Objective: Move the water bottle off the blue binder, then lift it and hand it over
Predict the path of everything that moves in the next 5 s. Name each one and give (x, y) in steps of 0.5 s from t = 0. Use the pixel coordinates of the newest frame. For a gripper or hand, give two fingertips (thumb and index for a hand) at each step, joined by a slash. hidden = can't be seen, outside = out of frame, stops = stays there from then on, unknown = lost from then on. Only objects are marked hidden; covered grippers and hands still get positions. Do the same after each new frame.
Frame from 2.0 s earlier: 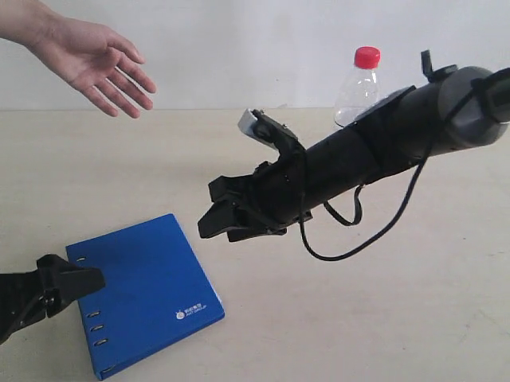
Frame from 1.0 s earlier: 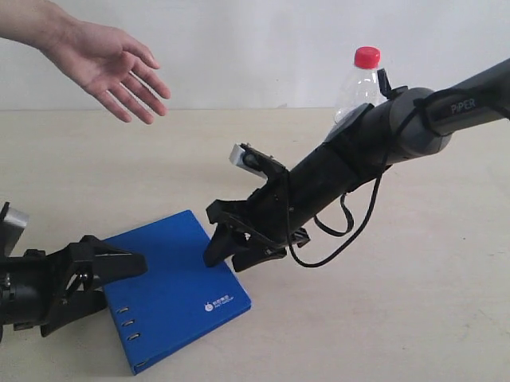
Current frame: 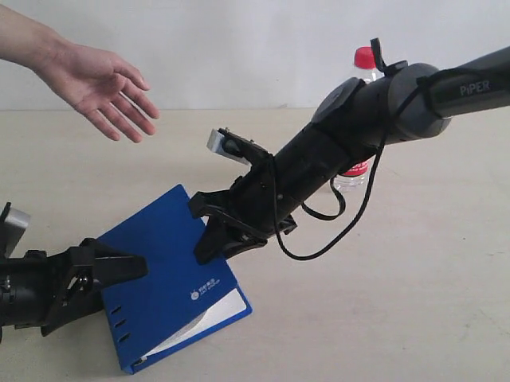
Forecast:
blue ring binder: (167, 279) (168, 276) (168, 272) (175, 278) (176, 280) (172, 282) (168, 283) (166, 284) (166, 278) (164, 274) (163, 260)
left gripper: (147, 267)/(108, 301) (147, 268)/(108, 301) (147, 268)/(108, 301) (148, 269)/(108, 301) (148, 269)/(108, 301) (148, 269)/(108, 300) (147, 269)/(109, 300) (147, 269)/(110, 300) (147, 268)/(110, 300) (147, 268)/(110, 300) (140, 276)/(110, 302)
right gripper: (198, 258)/(209, 256) (196, 247)/(205, 246) (184, 221)/(193, 223) (207, 217)/(216, 219) (217, 253)/(244, 253) (203, 257)/(235, 257) (193, 254)/(226, 254) (199, 272)/(233, 271) (182, 263)/(214, 260) (166, 251)/(200, 247) (166, 234)/(194, 231)
human hand: (147, 88)/(157, 116) (150, 84)/(160, 112) (155, 63)/(165, 105) (158, 62)/(165, 113) (158, 78)/(165, 119) (157, 77)/(168, 111) (155, 69)/(170, 99) (154, 68)/(168, 97) (149, 69)/(163, 99) (154, 60)/(169, 90) (160, 58)/(174, 91)

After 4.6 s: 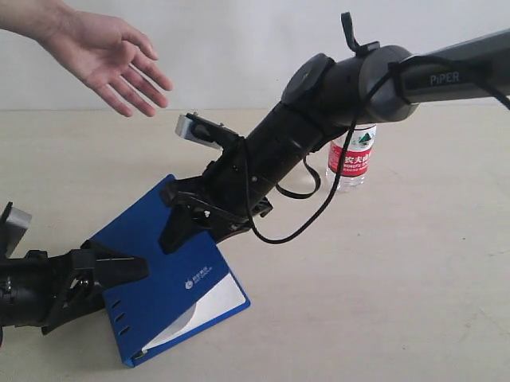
blue ring binder: (164, 273) (163, 257) (161, 242) (159, 226) (159, 224) (168, 218) (135, 209) (133, 218) (140, 228) (148, 238) (149, 240)
left gripper: (147, 268)/(110, 300) (138, 278)/(111, 302) (128, 288)/(111, 305) (119, 298)/(112, 307) (134, 295)/(112, 312) (125, 271)/(101, 297) (108, 225)/(87, 259) (101, 228)/(85, 255) (99, 242)/(88, 255) (106, 258)/(95, 253) (121, 257)/(90, 236)
right gripper: (163, 248)/(198, 244) (167, 230)/(193, 227) (170, 212)/(188, 210) (173, 193)/(183, 193) (177, 185)/(187, 185) (184, 164)/(194, 165) (155, 149)/(165, 151) (149, 170)/(169, 172) (144, 183)/(198, 184) (164, 148)/(211, 136) (178, 156)/(208, 149)
human hand: (156, 58)/(171, 88) (161, 58)/(175, 92) (166, 58)/(180, 96) (171, 58)/(184, 99) (163, 55)/(177, 95) (160, 57)/(174, 97) (162, 55)/(175, 94) (158, 57)/(171, 96) (156, 58)/(168, 96) (156, 56)/(169, 97) (155, 51)/(167, 94)

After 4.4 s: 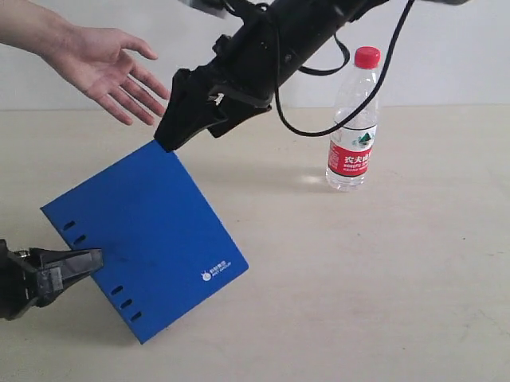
blue ring binder: (147, 237) (149, 239) (151, 242) (151, 243) (146, 236) (141, 143) (155, 123) (138, 101) (137, 104) (142, 102) (143, 121)
left gripper: (103, 258)/(96, 256) (118, 257)/(91, 240) (133, 257)/(86, 223) (146, 251)/(92, 223) (139, 239)/(112, 231) (131, 129)/(120, 127) (140, 105)/(129, 105) (116, 94)/(106, 99) (88, 154)/(78, 170) (54, 157)/(46, 169) outside
right gripper: (162, 146)/(212, 133) (175, 154)/(208, 146) (189, 162)/(205, 160) (193, 165)/(202, 165) (223, 138)/(232, 141) (218, 70)/(229, 77) (234, 32)/(246, 44) (231, 56)/(244, 70) (232, 56)/(245, 71) (275, 43)/(288, 60) outside
human hand: (156, 57)/(169, 97) (156, 52)/(167, 95) (155, 46)/(165, 92) (155, 46)/(165, 95) (156, 46)/(166, 95) (155, 40)/(170, 82) (160, 10)/(186, 68) (137, 49)/(141, 63) (134, 53)/(137, 66) (126, 56)/(126, 73) (115, 79)/(112, 97)

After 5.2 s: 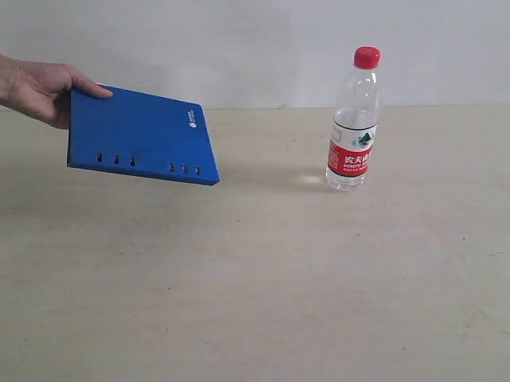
blue ring binder: (141, 135) (136, 128) (131, 121) (130, 103) (130, 83) (127, 87) (139, 98) (150, 89) (151, 103) (153, 121) (156, 126)
human hand: (111, 94)/(108, 111) (106, 86)/(102, 105) (101, 79)/(97, 98) (97, 60)/(92, 82) (92, 38)/(88, 62) (91, 42)/(86, 65) (106, 53)/(100, 76) (115, 43)/(108, 68) (119, 58)/(110, 82) (122, 76)/(113, 100) (125, 81)/(117, 105)

